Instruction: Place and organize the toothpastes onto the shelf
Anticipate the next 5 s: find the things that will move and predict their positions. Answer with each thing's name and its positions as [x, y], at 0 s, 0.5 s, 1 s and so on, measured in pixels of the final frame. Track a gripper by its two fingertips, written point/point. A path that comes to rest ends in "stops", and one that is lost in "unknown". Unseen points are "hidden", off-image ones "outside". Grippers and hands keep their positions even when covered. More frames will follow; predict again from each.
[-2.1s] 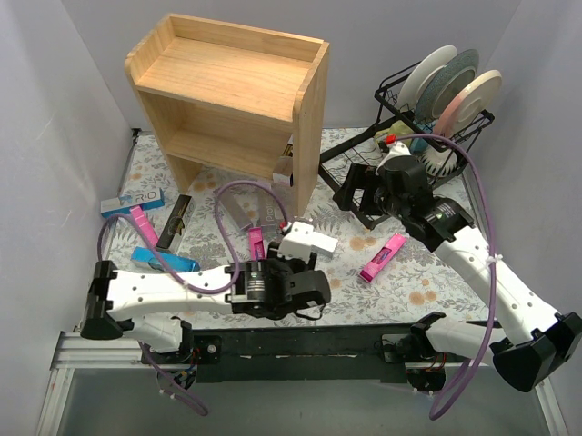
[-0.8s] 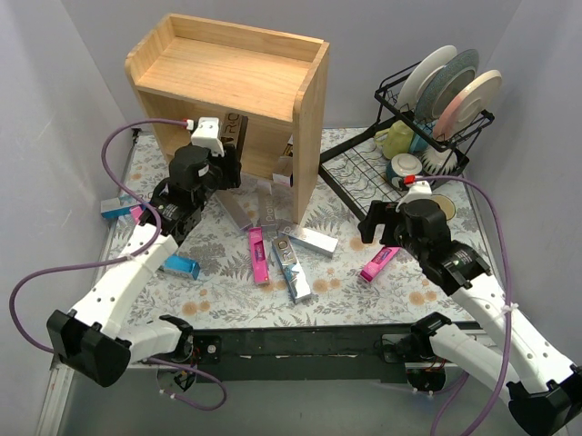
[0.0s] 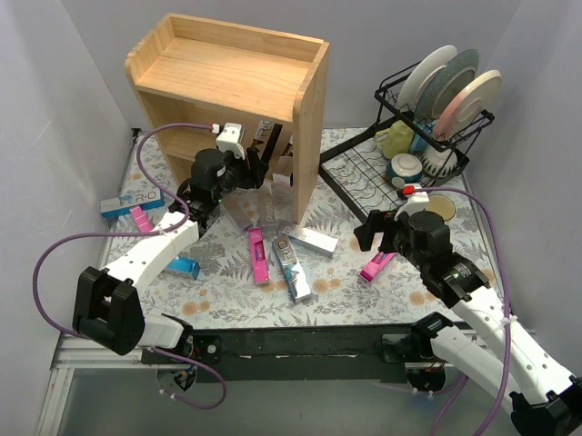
black and silver toothpaste box: [262, 148] [270, 150] [270, 152] stops
robot's left gripper: [252, 162]/[266, 165] [249, 155]/[270, 158] [241, 154]/[257, 150] [255, 156]/[263, 153] [262, 152]/[268, 149] [266, 149]/[272, 146] [261, 152]/[276, 148] [213, 160]/[243, 152] [168, 211]/[197, 195] [157, 225]/[185, 209] [161, 237]/[189, 223]
robot's right gripper: [356, 229]/[385, 226] [354, 230]/[382, 226] [352, 231]/[380, 227] [351, 234]/[378, 230] [351, 234]/[378, 229] [351, 234]/[379, 229] [351, 234]/[379, 229] [353, 234]/[381, 227] [350, 239]/[377, 226] [347, 243]/[372, 229] [343, 247]/[366, 231]

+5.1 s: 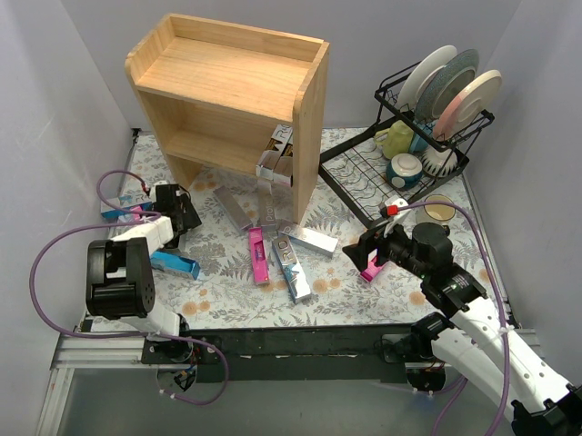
black and silver toothpaste box: [176, 223] [185, 224] [189, 224] [188, 225] [184, 216] [181, 191] [213, 157] [225, 146] [230, 145] [227, 149] [227, 149]
robot's left gripper: [164, 237]/[190, 224] [188, 236]/[206, 226] [195, 246]/[211, 233] [197, 246]/[210, 237] [197, 244]/[206, 237] [189, 215]/[198, 207] [222, 185]/[229, 180] [236, 168]/[242, 163] [237, 170]/[242, 162] [232, 178]/[239, 161] [216, 175]/[225, 156]

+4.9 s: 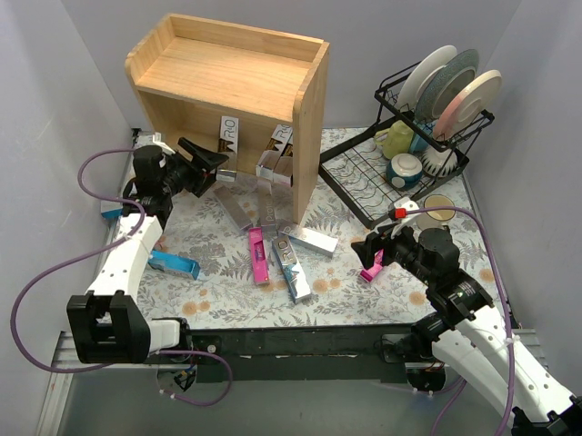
black and silver toothpaste box: [227, 149] [225, 150] [229, 150] [240, 147] [249, 146] [254, 146] stops
robot's left gripper: [218, 175]/[226, 157] [214, 179]/[222, 162] [217, 178]/[220, 166] [228, 172]/[232, 162] [243, 164]/[247, 155] [245, 164]/[251, 155] [235, 167]/[250, 149] [223, 154]/[237, 142] [232, 142]/[243, 132] [250, 137]/[259, 129] [254, 139]/[265, 132]

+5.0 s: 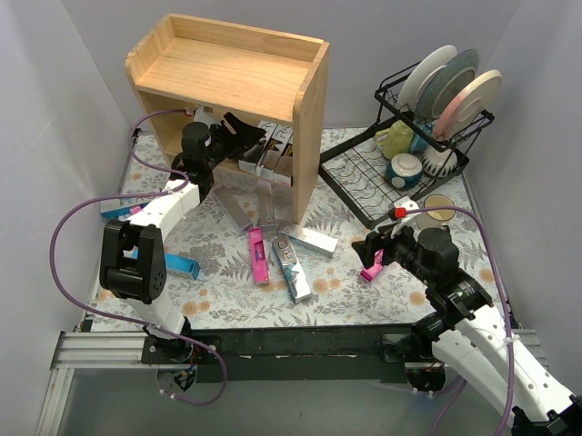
blue toothpaste box: [166, 263] [166, 263] [166, 263] [166, 263] [162, 261] [169, 251] [186, 246] [186, 246] [186, 246] [197, 247] [216, 248]
robot's left gripper: [254, 139]/[265, 132] [241, 143]/[262, 130] [201, 167]/[227, 150] [178, 239]/[198, 212] [168, 266]/[178, 236] [172, 254]/[182, 233] [192, 258]/[208, 234] [189, 267]/[204, 239] [192, 262]/[204, 239] [200, 262]/[211, 250] [211, 259]/[224, 252]

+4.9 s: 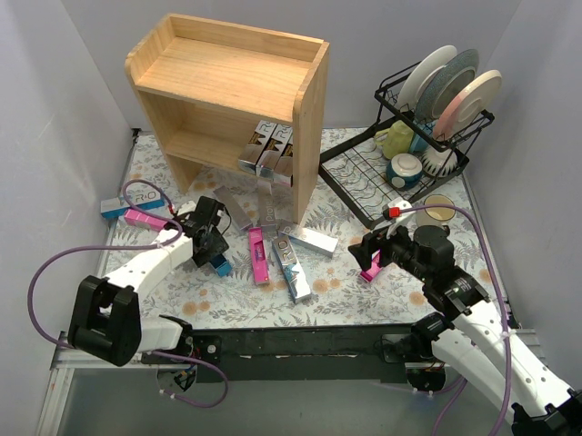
blue toothpaste box: [205, 248] [248, 250] [292, 251] [312, 252] [320, 255] [328, 245] [332, 230] [334, 227] [334, 228] [335, 228] [328, 222]
robot's left gripper: [207, 260]/[219, 252] [238, 248]/[252, 245] [282, 262]/[294, 268] [301, 260]/[312, 269] [308, 248]/[327, 266] [280, 226]/[305, 237] [292, 232]/[303, 239] [306, 234]/[315, 242] [315, 238]/[323, 246] [320, 243]/[324, 246] [313, 240]/[318, 244]
robot's right gripper: [349, 246]/[372, 232] [336, 246]/[357, 236] [322, 239]/[339, 239] [322, 231]/[334, 231] [325, 232]/[332, 232] [339, 218]/[344, 219] [348, 204]/[349, 203] [349, 201]/[349, 200] [351, 201]/[351, 199] stops

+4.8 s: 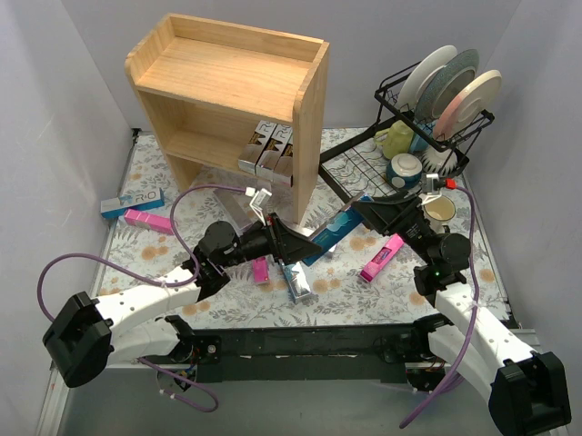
blue toothpaste box: [335, 229] [316, 206] [267, 118] [273, 80] [281, 76] [279, 80] [277, 80] [283, 81] [291, 84] stops
robot's left gripper: [318, 243]/[322, 246] [295, 219]/[303, 225] [248, 142]/[265, 144] [260, 105]/[281, 106] [267, 89]/[288, 91] [258, 83]/[292, 81] [235, 68]/[257, 56] [271, 72]/[281, 66] [287, 72]/[296, 67] [268, 76]/[296, 63] [194, 124]/[229, 112]
robot's right gripper: [354, 200]/[352, 196] [352, 202]/[361, 193] [362, 204]/[385, 193] [361, 209]/[385, 199] [362, 210]/[387, 199] [362, 211]/[387, 199] [363, 215]/[387, 204] [363, 217]/[388, 206] [363, 217]/[388, 206] [364, 218]/[389, 207] [347, 232]/[368, 221]

